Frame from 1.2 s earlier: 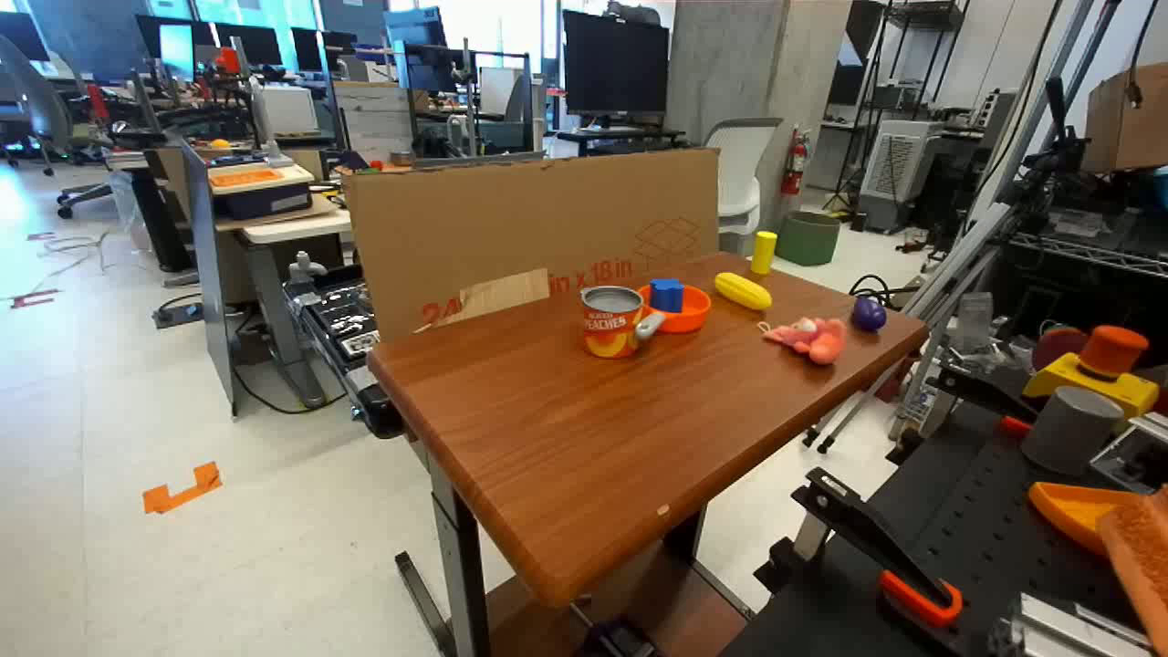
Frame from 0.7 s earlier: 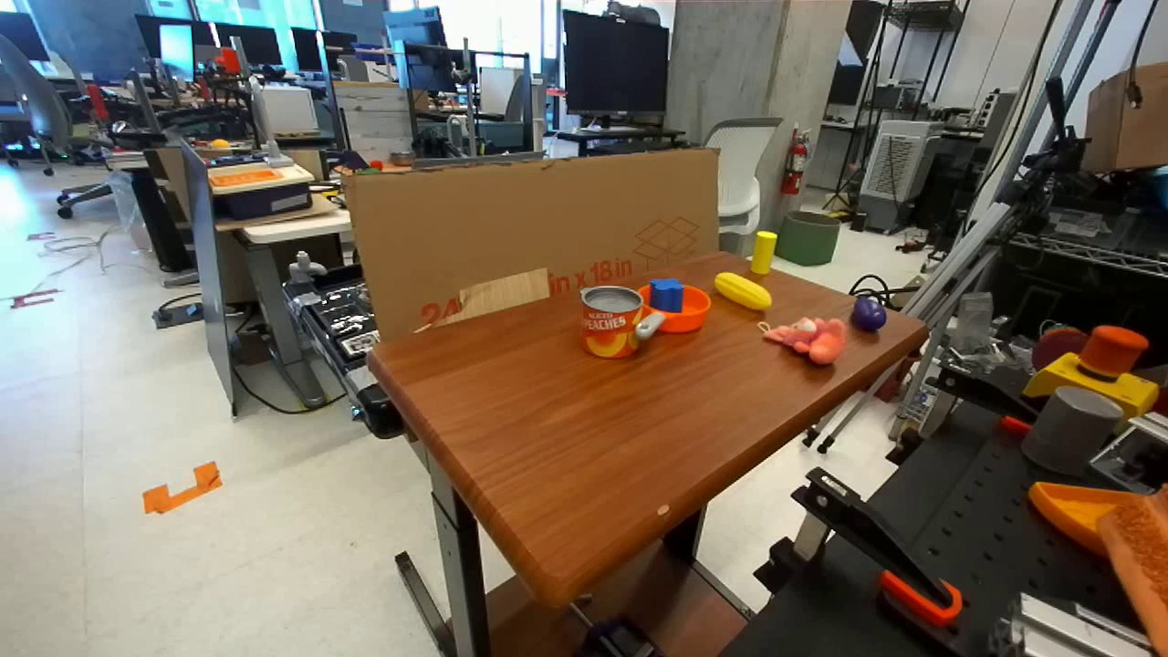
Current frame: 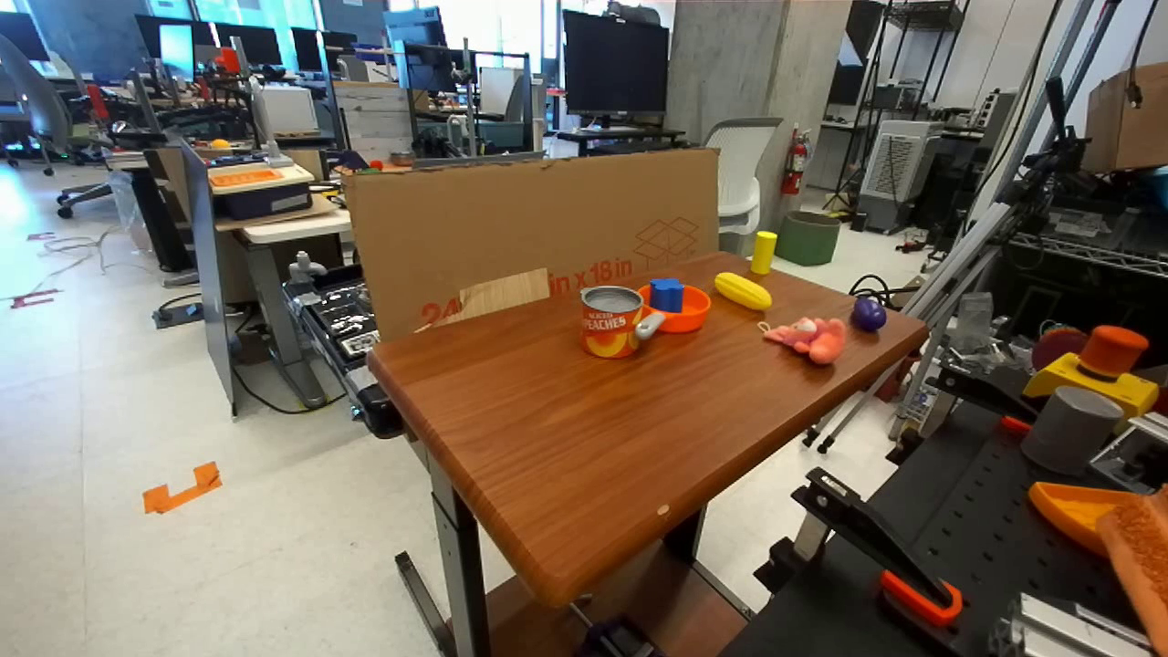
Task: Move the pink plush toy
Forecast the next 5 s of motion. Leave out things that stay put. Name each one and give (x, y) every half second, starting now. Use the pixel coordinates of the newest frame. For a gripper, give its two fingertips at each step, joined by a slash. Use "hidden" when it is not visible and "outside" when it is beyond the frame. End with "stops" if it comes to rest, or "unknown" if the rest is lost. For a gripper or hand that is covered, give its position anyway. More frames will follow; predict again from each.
pink plush toy: (810, 339) (810, 339) (810, 339) (810, 339) (810, 339) (810, 339) (813, 339) (788, 360) (752, 387) (730, 396) (719, 392)
black robot gripper: outside outside (920, 130)/(965, 130) (892, 179)/(939, 175) (854, 247)/(902, 236) (816, 315)/(865, 298) (806, 345)/(836, 327) (780, 370)/(802, 349) (747, 396)/(766, 372) (734, 404)/(758, 374) (734, 399)/(768, 363)

